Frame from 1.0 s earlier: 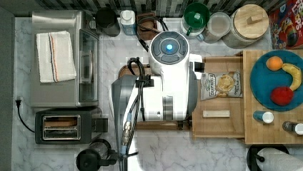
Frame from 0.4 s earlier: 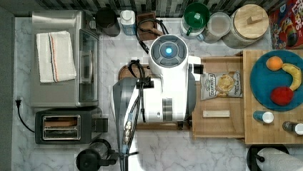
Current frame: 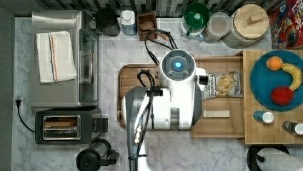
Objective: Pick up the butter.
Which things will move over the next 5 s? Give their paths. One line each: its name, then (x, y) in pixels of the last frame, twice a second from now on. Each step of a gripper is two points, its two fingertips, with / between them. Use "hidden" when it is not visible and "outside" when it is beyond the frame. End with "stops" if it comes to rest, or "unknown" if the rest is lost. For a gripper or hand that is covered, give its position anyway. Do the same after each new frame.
gripper: (176, 87)/(173, 83) (197, 97)/(194, 94) (224, 102)/(222, 98) (238, 108)/(233, 94) (238, 111)/(235, 89) (237, 111)/(236, 90) (227, 122)/(226, 102) (220, 127)/(219, 111) (222, 122)/(222, 114) (221, 124)/(221, 117) (223, 121)/(223, 117)

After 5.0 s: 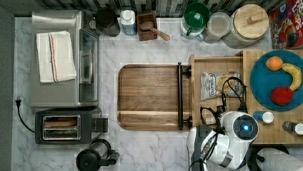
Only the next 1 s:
gripper: (223, 121)/(223, 117) (218, 115)/(217, 111) (221, 109)/(220, 105)

